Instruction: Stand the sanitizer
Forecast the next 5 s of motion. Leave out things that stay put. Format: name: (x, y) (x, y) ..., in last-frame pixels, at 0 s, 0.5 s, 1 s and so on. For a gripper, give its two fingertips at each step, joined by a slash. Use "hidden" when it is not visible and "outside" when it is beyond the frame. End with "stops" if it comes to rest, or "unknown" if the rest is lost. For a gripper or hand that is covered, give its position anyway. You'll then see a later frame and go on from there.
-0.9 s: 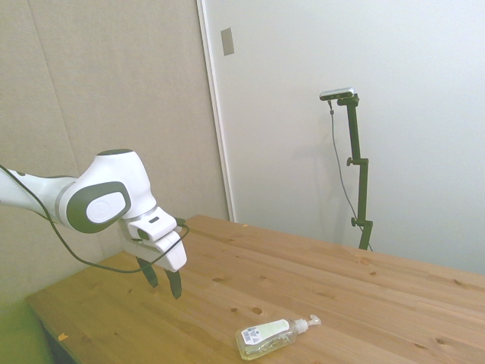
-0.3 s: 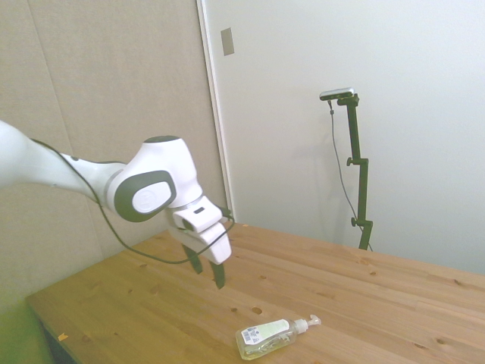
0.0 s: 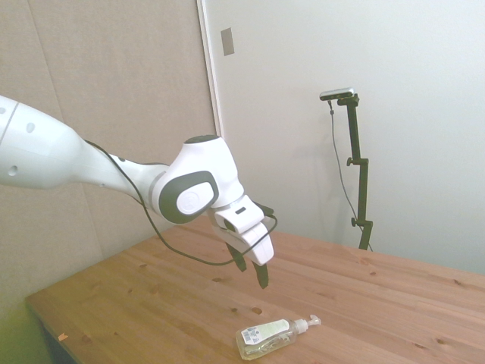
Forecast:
clear sanitizer pump bottle: (272, 337) (272, 337) (272, 337) (272, 337) (272, 337) (271, 336) (276, 321) (289, 296) (313, 266) (308, 265) (304, 266)
gripper: (267, 284)/(248, 269) (298, 308)/(281, 288) (313, 323)/(296, 302) (315, 329)/(298, 307) (314, 331)/(303, 314) (312, 325)/(309, 320) (312, 313)/(311, 312) (320, 269)/(320, 268) (326, 234)/(326, 234) (311, 234)/(311, 234) (306, 238)/(306, 237)

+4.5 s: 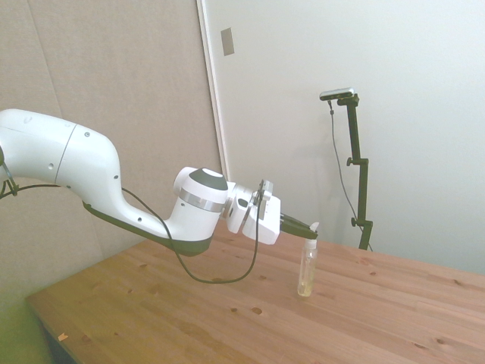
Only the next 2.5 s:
clear sanitizer pump bottle: (308, 265) (304, 266) (300, 268) stops
gripper: (311, 234)/(311, 234) (306, 238)/(306, 237) (303, 239)/(303, 236) (289, 241)/(288, 232) (264, 253)/(257, 241) (236, 261)/(222, 252)

